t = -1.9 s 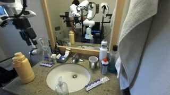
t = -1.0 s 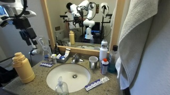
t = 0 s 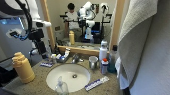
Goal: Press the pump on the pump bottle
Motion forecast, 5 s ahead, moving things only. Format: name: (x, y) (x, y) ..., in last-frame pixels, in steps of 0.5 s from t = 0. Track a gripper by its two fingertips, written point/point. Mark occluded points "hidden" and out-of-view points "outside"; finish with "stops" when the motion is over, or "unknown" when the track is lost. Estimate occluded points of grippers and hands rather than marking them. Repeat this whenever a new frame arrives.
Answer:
gripper: (45, 58)/(41, 54) (49, 63)/(47, 56) (55, 64)/(53, 56) (56, 67)/(55, 59) (58, 70)/(58, 62) (59, 71)/(59, 68) (59, 72)/(59, 72) (59, 72)/(59, 72) (60, 72)/(60, 72) stops

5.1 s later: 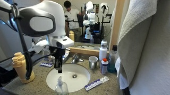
gripper: (60, 72)/(61, 72) (61, 73)/(61, 73) (61, 78)/(61, 78) (61, 80)/(61, 79) stops

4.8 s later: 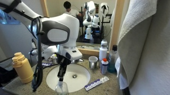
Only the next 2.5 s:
gripper: (61, 81)/(61, 81) (61, 80)/(61, 80) (61, 79)/(61, 79) (61, 75)/(61, 75) (59, 69)/(59, 69) (56, 66)/(56, 65)

